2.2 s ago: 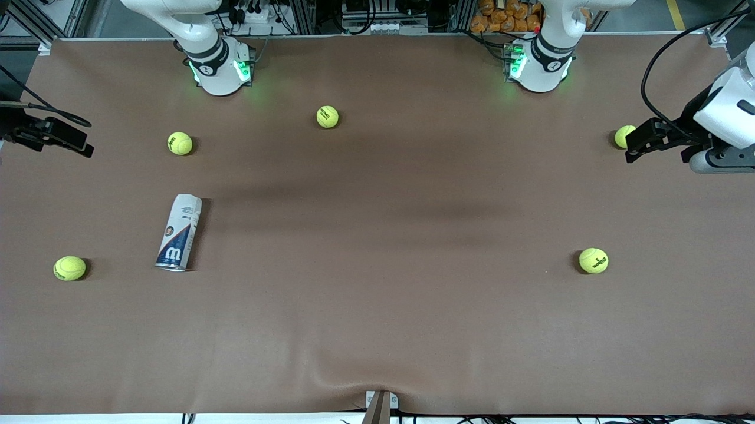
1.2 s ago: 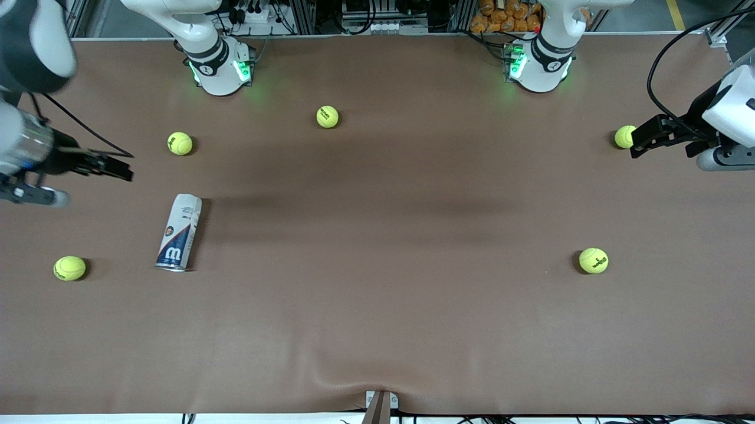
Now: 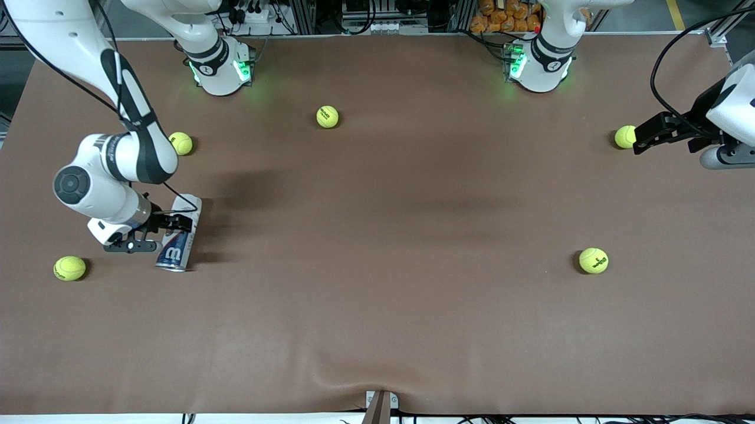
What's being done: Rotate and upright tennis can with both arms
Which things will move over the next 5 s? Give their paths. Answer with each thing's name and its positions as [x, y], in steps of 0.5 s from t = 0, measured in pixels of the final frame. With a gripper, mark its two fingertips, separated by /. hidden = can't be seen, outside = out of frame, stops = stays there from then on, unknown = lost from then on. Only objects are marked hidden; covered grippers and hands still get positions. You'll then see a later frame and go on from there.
white and blue tennis can: [179, 232] [179, 232] [178, 232] [190, 235] [209, 240] [229, 245] [326, 235] [364, 225] [379, 217] [386, 223] [386, 230]
robot's right gripper: [156, 229]/[187, 229] [164, 232]/[193, 232] [165, 231]/[194, 231] [171, 233]/[190, 233] [170, 242]/[191, 240] [219, 248]/[241, 241] [312, 236]/[328, 223] [362, 228]/[371, 211] [375, 232]/[380, 210] [382, 239]/[386, 214] [394, 243]/[398, 218]

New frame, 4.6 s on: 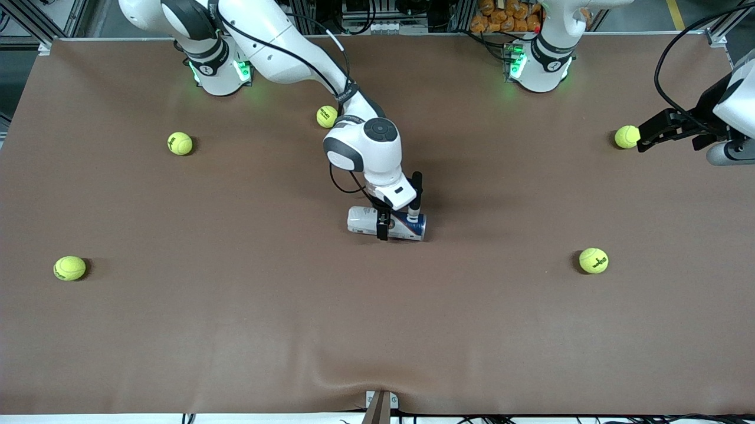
robot's left gripper: [641, 148]/[692, 146] [640, 149]/[691, 146] [579, 178]/[620, 180] [497, 217]/[528, 219] [447, 233]/[469, 230] [431, 245]/[442, 240] [425, 249]/[431, 245] [416, 247]/[421, 243] [411, 243]/[412, 242] [408, 244]/[408, 244] [403, 237]/[403, 237]
robot's right gripper: [384, 239]/[387, 214] [395, 243]/[400, 218] [384, 233]/[400, 207] [328, 262]/[355, 239] [229, 295]/[267, 278] [119, 278]/[165, 269] [45, 211]/[94, 209] [19, 165]/[71, 164] [25, 154]/[75, 151] stops

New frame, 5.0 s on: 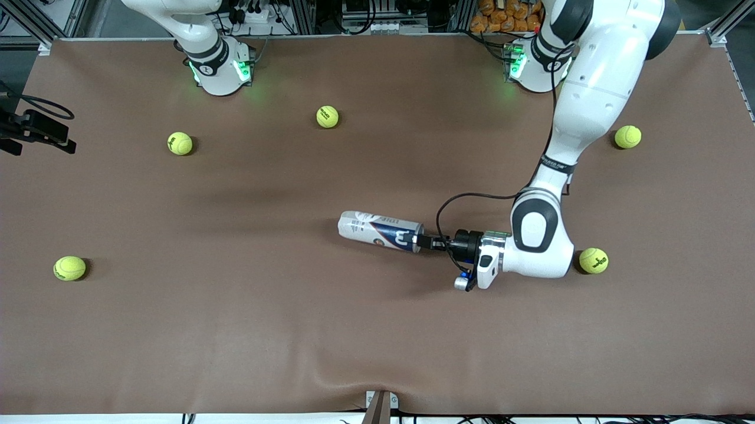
white and blue tennis can: [381, 232] [381, 222] [381, 212] [375, 211] [357, 212] [351, 215] stops
robot's left gripper: [403, 237]/[403, 237] [381, 215]/[382, 214] [375, 204]/[376, 204] [360, 198]/[363, 198] [341, 197]/[343, 197] [331, 197]/[346, 198] [319, 191]/[357, 196] [407, 187]/[454, 184] [556, 181]/[605, 170] [645, 164]/[696, 155] [678, 158]/[730, 152]

